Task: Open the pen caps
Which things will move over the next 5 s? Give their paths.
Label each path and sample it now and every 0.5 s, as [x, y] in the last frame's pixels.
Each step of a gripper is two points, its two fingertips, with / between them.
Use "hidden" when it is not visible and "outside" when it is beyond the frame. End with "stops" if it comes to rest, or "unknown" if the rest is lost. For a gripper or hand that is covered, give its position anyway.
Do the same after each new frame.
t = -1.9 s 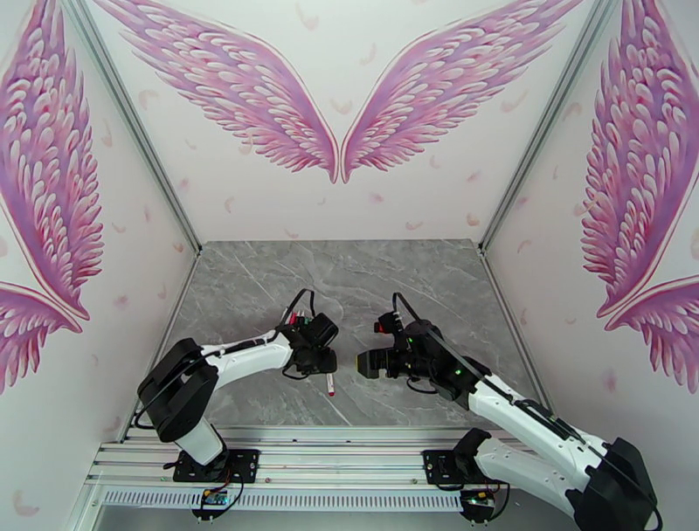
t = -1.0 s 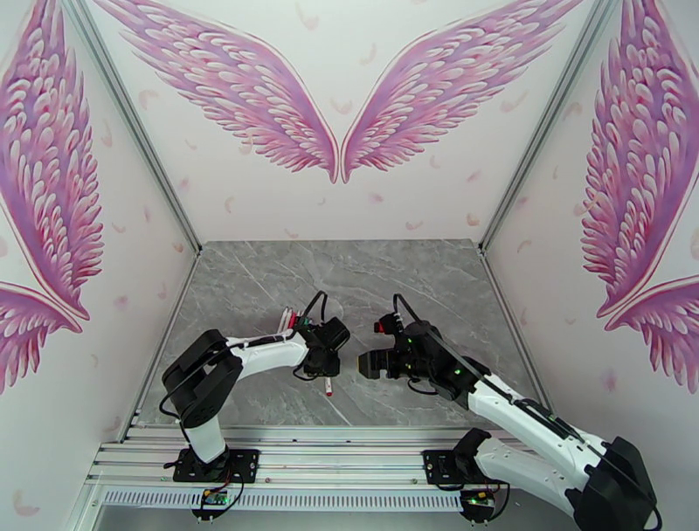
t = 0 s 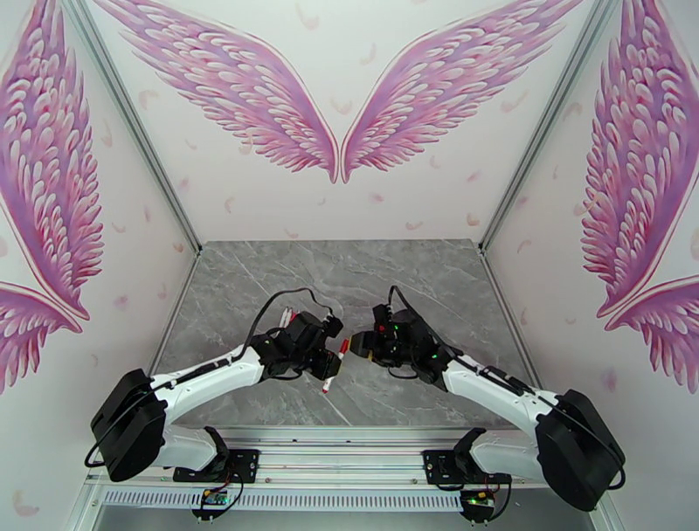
white marker with red end: [334, 369] [335, 370] [337, 370] [338, 369] [339, 362] [343, 357] [354, 354] [358, 373] [350, 356] [338, 347] [330, 344]
red pen cap: [344, 346] [345, 347] [346, 347] [348, 346] [351, 339] [357, 333] [368, 332] [392, 321] [399, 326] [412, 326] [421, 324]
left gripper: [331, 367]/[337, 370] [332, 367]/[339, 371] [334, 367]/[341, 371] [336, 366]/[342, 371] [339, 361]/[345, 367] [344, 356]/[351, 363] [353, 355]/[359, 363] [353, 376]/[359, 381] [346, 359]/[354, 364] [334, 351]/[343, 355] [326, 348]/[335, 351]
right gripper: [352, 352]/[351, 338] [349, 350]/[349, 338] [346, 348]/[347, 338] [344, 345]/[345, 337] [346, 337]/[347, 330] [349, 331]/[351, 324] [362, 329]/[364, 322] [389, 317]/[392, 311] [396, 326]/[399, 320] [408, 326]/[414, 324] [417, 323]/[424, 324]

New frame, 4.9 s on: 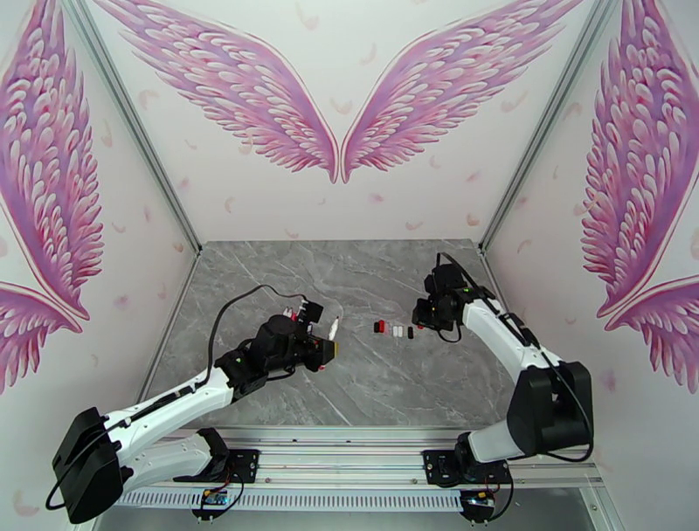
right gripper: [416, 322]/[424, 323] [418, 327]/[426, 328] [417, 329]/[426, 330] [415, 329]/[423, 330] [412, 330]/[421, 331] [411, 330]/[420, 331] [410, 329]/[418, 330] [408, 329]/[418, 330] [407, 329]/[419, 331] [399, 328]/[407, 321] [397, 330]/[400, 317]

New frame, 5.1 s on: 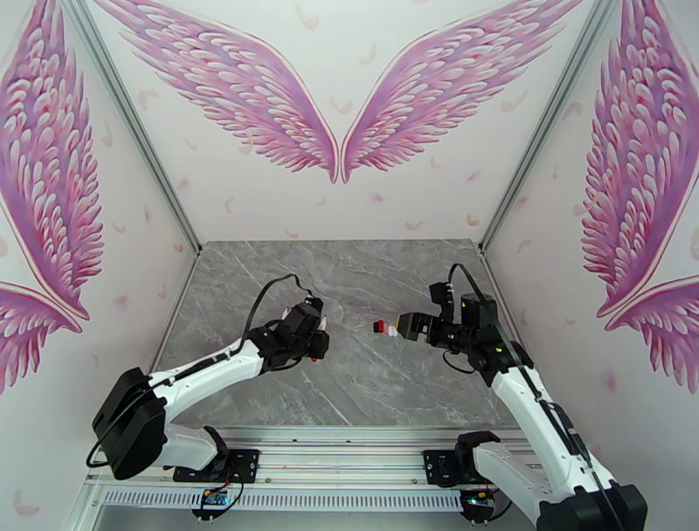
left gripper: [317, 342]/[324, 344] [316, 336]/[323, 339] [313, 337]/[321, 339] [311, 337]/[318, 339] [309, 338]/[317, 339] [308, 338]/[318, 339] [307, 334]/[320, 336] [286, 318]/[303, 320] [251, 297]/[272, 297] [237, 307]/[263, 307] [220, 309]/[256, 309]
right gripper: [396, 330]/[399, 317] [394, 331]/[396, 319] [394, 331]/[396, 319] [394, 331]/[396, 319] [394, 331]/[396, 319] [394, 331]/[396, 319] [394, 331]/[396, 319] [400, 323]/[407, 311] [408, 309]/[424, 298] [417, 305]/[443, 301] [419, 307]/[457, 307]

